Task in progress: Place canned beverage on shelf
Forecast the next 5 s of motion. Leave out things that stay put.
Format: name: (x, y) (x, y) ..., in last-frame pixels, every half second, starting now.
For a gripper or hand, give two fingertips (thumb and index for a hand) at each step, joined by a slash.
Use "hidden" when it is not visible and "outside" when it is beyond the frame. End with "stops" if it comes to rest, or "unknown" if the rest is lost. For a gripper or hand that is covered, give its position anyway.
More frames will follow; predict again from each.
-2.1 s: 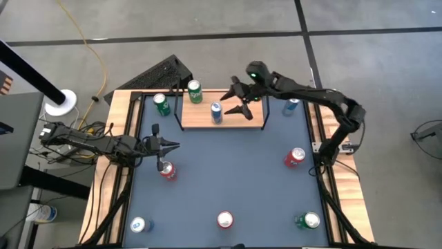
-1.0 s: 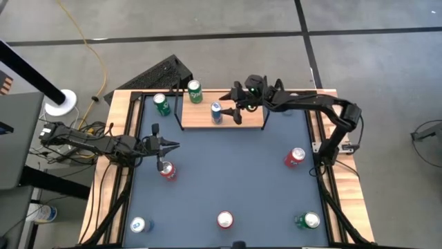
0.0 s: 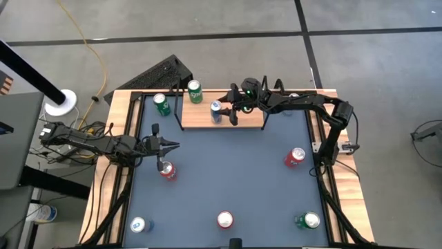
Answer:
slim blue and silver can: (216, 112) (220, 102) (222, 96) (223, 93) stops
robot's left gripper: (180, 144)/(180, 145) (180, 144)/(180, 145) (180, 144)/(180, 145) (180, 144)/(180, 146) (180, 144)/(180, 145) (180, 144)/(180, 145) (180, 144)/(180, 145) (180, 144)/(180, 145) (180, 144)/(180, 145) (175, 155)/(175, 156) (174, 161)/(172, 168)
robot's right gripper: (215, 111)/(216, 102) (219, 102)/(220, 95) (220, 93)/(222, 86) (220, 88)/(222, 82) (220, 89)/(222, 83) (219, 90)/(222, 83) (219, 91)/(222, 83) (219, 91)/(222, 82) (219, 86)/(222, 77) (223, 124)/(221, 112) (222, 140)/(219, 127)

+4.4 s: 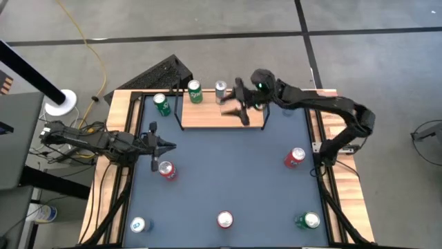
red cola can: (168, 171) (168, 171) (168, 171) (168, 171) (168, 171) (167, 170) (166, 171) (167, 169) (171, 162) (190, 149) (215, 122)
robot's left gripper: (176, 147)/(176, 148) (173, 161)/(172, 166) (175, 165)/(171, 179) (174, 161)/(171, 175) (171, 161)/(168, 174) (168, 161)/(166, 174) (167, 163)/(166, 174) (169, 162)/(167, 174) (174, 156)/(172, 168) (195, 142)/(193, 154) (223, 110)/(222, 121)
robot's right gripper: (222, 114)/(220, 102) (222, 139)/(219, 126) (224, 152)/(220, 139) (225, 155)/(221, 142) (225, 152)/(222, 139) (226, 153)/(222, 140) (226, 153)/(222, 140) (226, 153)/(222, 140) (226, 154)/(223, 141) (229, 144)/(226, 132) (235, 123)/(235, 111)

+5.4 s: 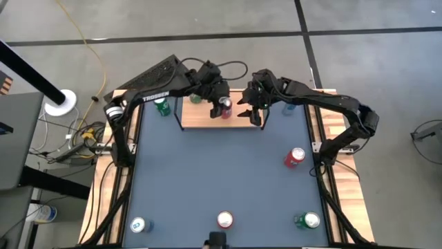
robot's left gripper: (230, 97)/(230, 107) (224, 94)/(226, 103) (224, 93)/(227, 104) (225, 89)/(227, 102) (214, 80)/(218, 95) (190, 105)/(192, 122) (185, 134)/(186, 150) stops
robot's right gripper: (237, 116)/(237, 105) (236, 119)/(235, 108) (236, 120)/(235, 109) (236, 120)/(235, 109) (234, 119)/(234, 108) (219, 120)/(218, 109) (216, 119)/(216, 108) (219, 99)/(225, 90) (216, 99)/(221, 91) (215, 104)/(220, 94) (216, 106)/(221, 95)

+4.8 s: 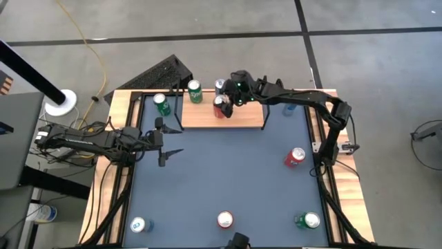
red cola can: (220, 107) (220, 107) (222, 108) hidden hidden hidden hidden hidden hidden (242, 96) (242, 95)
hand on the right: outside outside outside outside outside outside outside (270, 248)/(280, 243) (267, 248)/(277, 241) (262, 248)/(271, 237) (263, 243)/(275, 228)
robot's right gripper: (215, 105)/(221, 94) (214, 108)/(221, 97) (217, 108)/(223, 99) (234, 100)/(242, 90) (241, 90)/(251, 84) (239, 92)/(249, 86) (238, 94)/(247, 87) (235, 97)/(246, 87) (233, 90)/(244, 80) (236, 98)/(240, 83) (239, 94)/(242, 80)

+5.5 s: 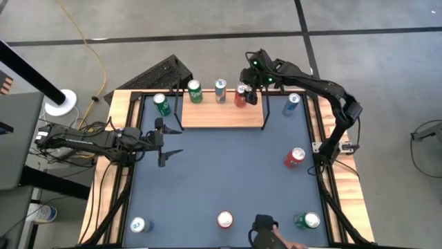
hand on the right: (262, 240)/(274, 225) (263, 235)/(275, 222) (265, 235)/(278, 224) (265, 237)/(278, 229) (265, 240)/(279, 237) (266, 241)/(282, 239) (268, 241)/(284, 238) (269, 241)/(287, 237) (272, 239)/(287, 234) (269, 243)/(283, 238) outside
robot's right gripper: (239, 95)/(242, 82) (240, 93)/(244, 81) (240, 93)/(245, 82) (241, 91)/(246, 83) (241, 91)/(247, 85) (243, 91)/(250, 86) (245, 91)/(252, 85) (247, 91)/(253, 85) (245, 92)/(253, 84) (239, 78)/(248, 70) (231, 108)/(236, 94)

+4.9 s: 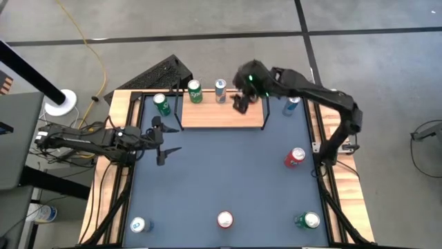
robot's left gripper: (180, 131)/(182, 147) (180, 135)/(181, 151) (182, 139)/(182, 155) stops
robot's right gripper: (231, 97)/(237, 85) (239, 156)/(239, 140) (249, 161)/(254, 147) (280, 147)/(288, 136) (286, 146)/(296, 136) (291, 158)/(299, 146) (300, 154)/(308, 143) (298, 156)/(306, 145) (298, 157)/(305, 146) (296, 159)/(303, 149) (296, 160)/(303, 149)

